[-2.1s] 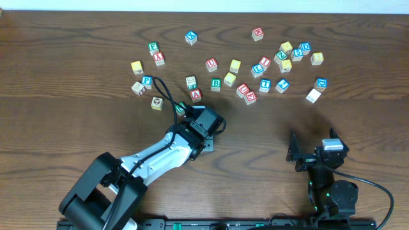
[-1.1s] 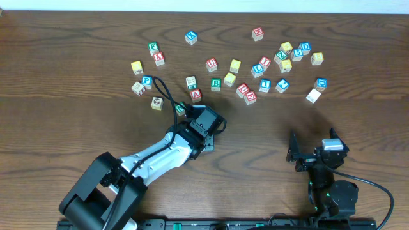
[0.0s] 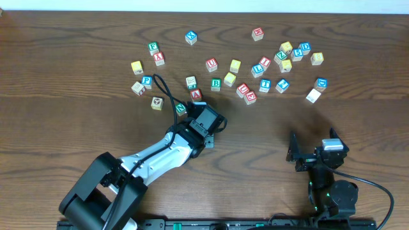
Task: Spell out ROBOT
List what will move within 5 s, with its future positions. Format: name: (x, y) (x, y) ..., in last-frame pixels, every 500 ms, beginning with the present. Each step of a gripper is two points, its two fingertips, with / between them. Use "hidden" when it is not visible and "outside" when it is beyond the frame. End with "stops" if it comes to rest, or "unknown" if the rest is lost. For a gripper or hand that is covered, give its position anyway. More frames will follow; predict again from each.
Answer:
robot's left gripper: (194, 132)/(204, 132) (193, 128)/(203, 129) (194, 122)/(204, 122) (192, 109)/(203, 110) (180, 114)/(192, 115) (178, 116)/(190, 117) (176, 116)/(188, 117) (201, 89)/(215, 91) (215, 91)/(230, 93) (218, 88)/(233, 89) (211, 91)/(226, 92)

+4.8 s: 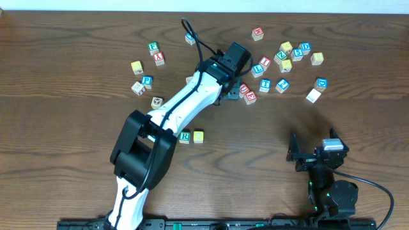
green B block: hidden hidden hidden hidden hidden hidden hidden hidden hidden (203, 91) (202, 106)
robot's left gripper: (215, 89)/(230, 91) (211, 90)/(226, 91) (209, 88)/(224, 89) (211, 85)/(226, 86) (206, 82)/(221, 83) (207, 86)/(221, 86) (208, 85)/(220, 85) (210, 85)/(218, 85) (210, 81)/(218, 82) (195, 75)/(206, 76) (183, 89)/(189, 89)

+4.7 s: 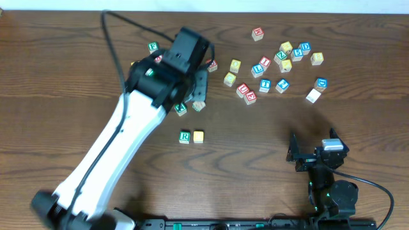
robot's left gripper: (187, 85)/(196, 86) (183, 89)/(189, 90) (184, 91)/(187, 92) (187, 92)/(189, 92) (209, 99)/(210, 99) (212, 104)/(213, 104) (213, 103)/(214, 103) (210, 103)/(211, 103) (208, 103)/(209, 103) stops

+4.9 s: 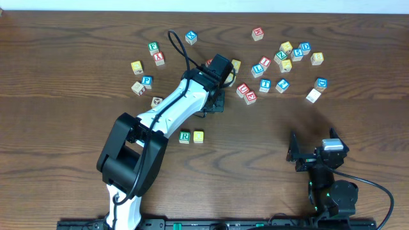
robot's left gripper: (207, 105)/(208, 105) (207, 106)/(208, 107) (208, 106)/(209, 106) (211, 106)/(212, 106) (216, 110)/(217, 110) (220, 111)/(221, 111) (226, 103)/(227, 104) (216, 98)/(217, 98) (211, 97)/(211, 97) (207, 100)/(211, 96) (203, 104)/(215, 93)

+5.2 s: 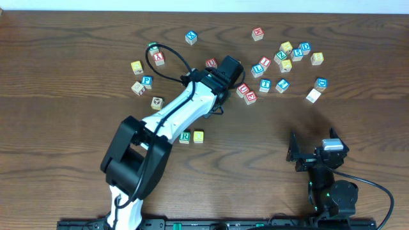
robot's left gripper: (204, 107)/(215, 96) (204, 108)/(215, 98) (204, 109)/(215, 99) (203, 111)/(214, 101) (203, 110)/(214, 101) (203, 113)/(213, 104) (207, 109)/(212, 105) (206, 109)/(212, 109) (204, 108)/(209, 112) (213, 100)/(216, 106) (238, 117)/(240, 123)

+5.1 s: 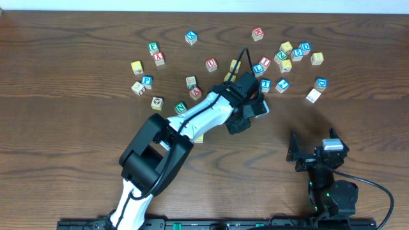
robot's left gripper: (239, 120)/(241, 126) (227, 130)/(228, 136) (227, 130)/(227, 136) (226, 126)/(226, 140) (226, 122)/(225, 144) (235, 104)/(236, 122) (246, 110)/(246, 111) (234, 119)/(235, 119) (227, 117)/(228, 117) (228, 124)/(229, 124) (225, 128)/(226, 128)

